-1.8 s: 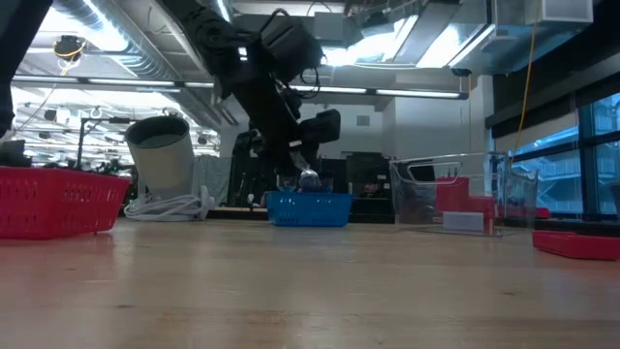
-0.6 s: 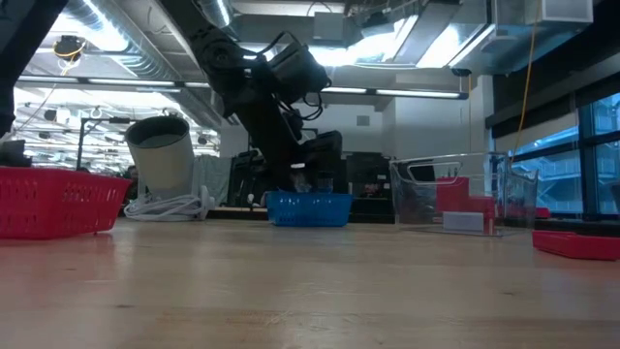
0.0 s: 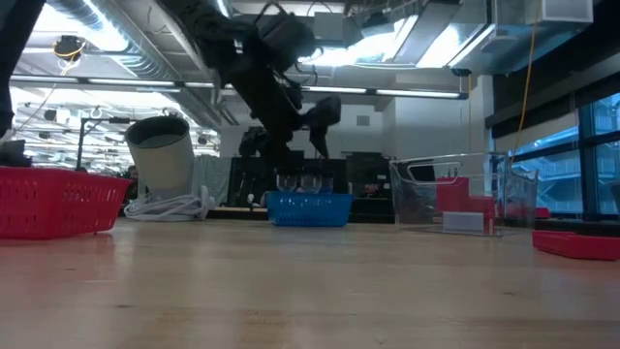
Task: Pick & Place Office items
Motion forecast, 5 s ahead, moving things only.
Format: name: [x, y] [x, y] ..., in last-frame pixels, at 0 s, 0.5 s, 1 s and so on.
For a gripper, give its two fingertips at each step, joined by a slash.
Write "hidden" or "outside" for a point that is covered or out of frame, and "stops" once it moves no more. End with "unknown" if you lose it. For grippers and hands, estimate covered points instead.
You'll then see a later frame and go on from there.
flat red box: [579, 245] [579, 245] [579, 245] [579, 245] [579, 245] [579, 245] [579, 245] [579, 245] [579, 245] [567, 236] hidden
robot's left gripper: [301, 165]/[327, 157] [307, 91]/[324, 72] outside outside outside outside outside [167, 2]/outside outside outside outside
robot's right gripper: outside outside outside outside outside [555, 87]/[572, 83] [503, 168]/[559, 170] [508, 211]/[593, 218] [545, 248]/outside [569, 252]/[609, 252] [460, 96]/[483, 120]

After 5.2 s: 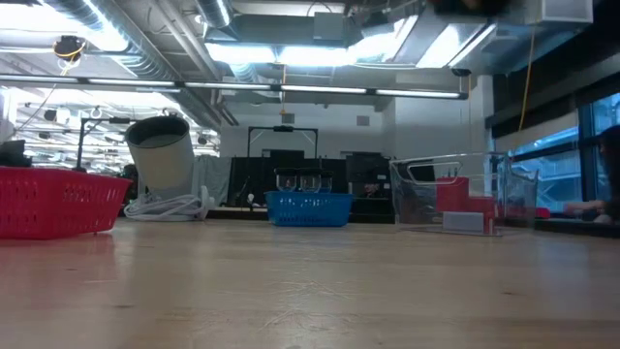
flat red box: hidden hidden hidden hidden hidden hidden [77, 117] [42, 126] [14, 139] hidden hidden
robot's left gripper: outside outside outside outside outside outside [128, 92]/[120, 90] [39, 107]/[32, 106] [2, 146]/outside [5, 182]/outside [3, 181]/outside

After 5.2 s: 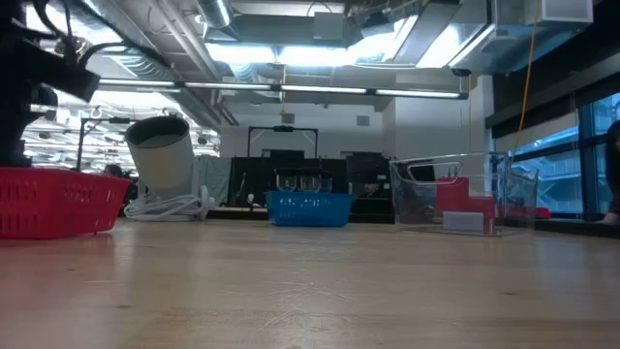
flat white box: hidden hidden hidden hidden hidden hidden [579, 194] [401, 43] hidden hidden hidden
robot's left gripper: outside [16, 140]/outside [85, 64]/[57, 42] [104, 46]/[75, 18] [104, 46]/[75, 19] [111, 46]/[84, 21] [134, 49]/[121, 29] outside outside outside outside
robot's right gripper: outside outside outside outside outside outside outside/[618, 221] [340, 22]/[351, 25] outside outside outside

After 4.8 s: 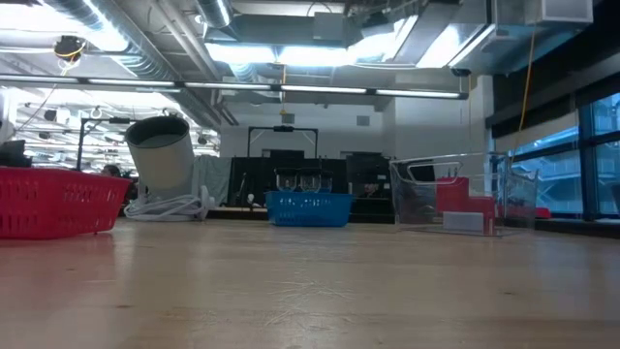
flat white box: hidden hidden hidden [196, 50] [55, 120] hidden hidden hidden hidden hidden hidden
robot's left gripper: outside outside outside [233, 27]/[234, 23] [78, 114]/[75, 112] [19, 162]/[14, 163] [16, 174]/[10, 176] [17, 174]/[7, 177] [39, 137]/[21, 132] [44, 101]/[26, 84] [53, 100]/[43, 85]
robot's right gripper: outside outside outside outside outside outside outside outside outside outside/[559, 5] outside/[596, 142]

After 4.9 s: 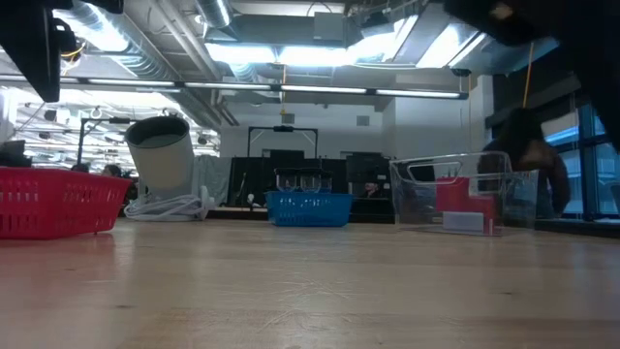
flat teal box: hidden hidden hidden [614, 303] [584, 175] hidden hidden hidden hidden hidden hidden
robot's left gripper: [52, 100]/[42, 85] [63, 97]/[56, 78] [74, 94]/[70, 75] [76, 93]/[71, 74] [77, 93]/[71, 74] [153, 63]/[144, 44] outside outside outside outside outside
robot's right gripper: outside/[600, 127] outside/[610, 230] outside/[547, 252] outside/[586, 276] outside/[574, 244] outside outside outside outside outside outside

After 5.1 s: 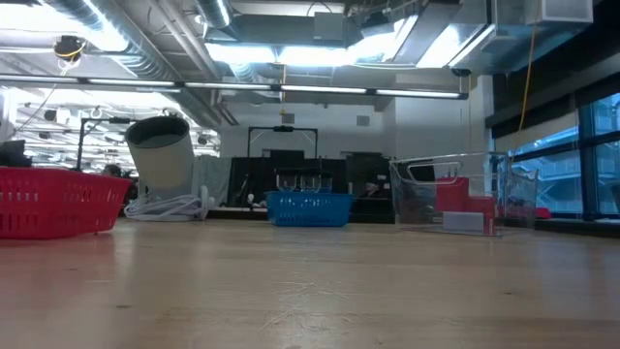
flat teal box: hidden hidden hidden hidden [93, 108] [45, 152] [49, 152] [61, 151] [64, 166] hidden hidden
robot's left gripper: outside outside outside outside [73, 145]/[72, 143] [19, 182]/[15, 185] [28, 183]/[25, 184] [40, 183]/[40, 184] [42, 199]/[40, 203] [36, 199]/[31, 203] [75, 113]/[71, 110]

